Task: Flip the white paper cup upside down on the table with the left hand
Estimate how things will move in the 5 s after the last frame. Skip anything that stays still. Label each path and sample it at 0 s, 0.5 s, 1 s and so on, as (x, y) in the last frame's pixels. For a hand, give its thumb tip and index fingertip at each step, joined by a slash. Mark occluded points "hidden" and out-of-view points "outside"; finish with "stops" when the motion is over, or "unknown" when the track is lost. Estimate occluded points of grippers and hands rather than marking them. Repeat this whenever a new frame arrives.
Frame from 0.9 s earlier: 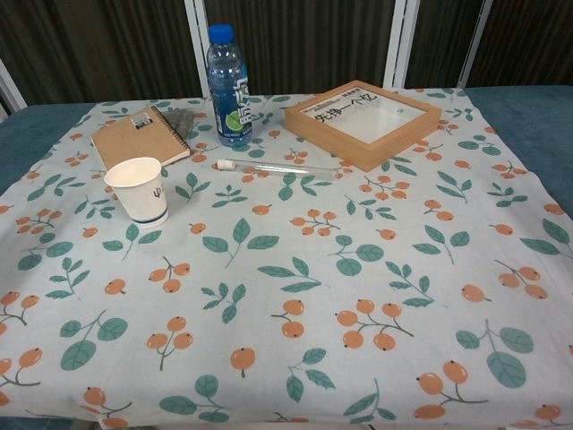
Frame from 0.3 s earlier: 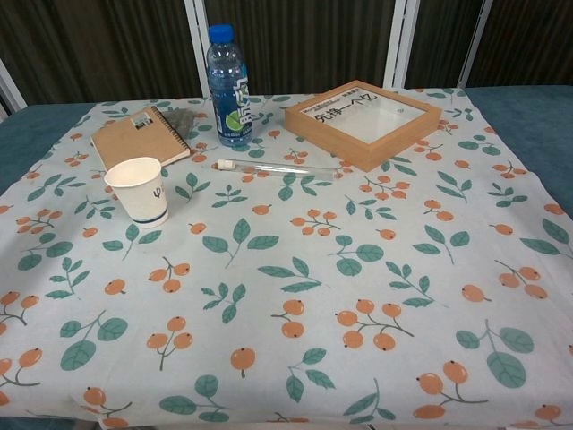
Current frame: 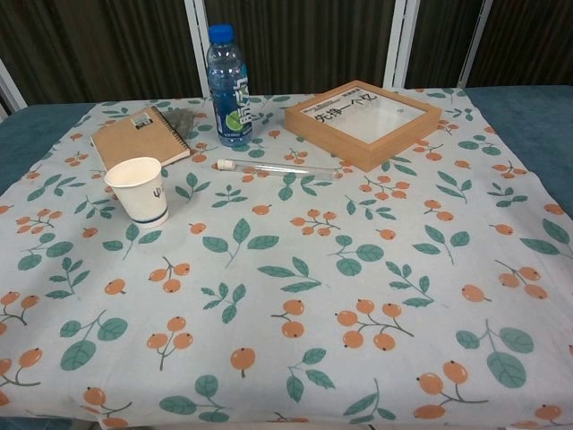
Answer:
white paper cup: (140, 191) (140, 191) (140, 191) (140, 191) (140, 191) (140, 190) (174, 178) (196, 188) (194, 210) (190, 217) (193, 211)
left robot hand: outside (150, 184)/(207, 113) (149, 196)/(201, 137) (139, 205)/(190, 154) (132, 206)/(178, 166) (135, 202)/(166, 178) (169, 187)/(192, 160) (191, 192)/(200, 165) (188, 215)/(200, 180) (185, 224)/(197, 180) (182, 228)/(214, 150)

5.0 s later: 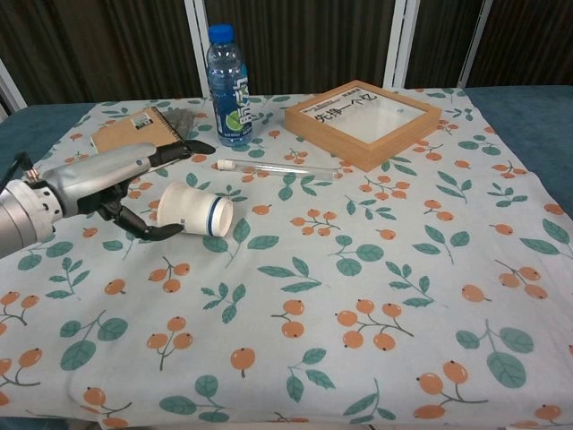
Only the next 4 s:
white paper cup: (193, 211) (193, 211) (193, 211) (193, 211) (198, 200) (215, 175) (206, 194) (207, 199) (196, 219)
left robot hand: (182, 228)/(214, 150) (185, 236)/(240, 175) (191, 243)/(241, 187) (198, 237)/(235, 202) (207, 223)/(237, 193) (228, 186)/(246, 151) (216, 190)/(223, 159) (215, 198)/(223, 161) (207, 182)/(203, 135)

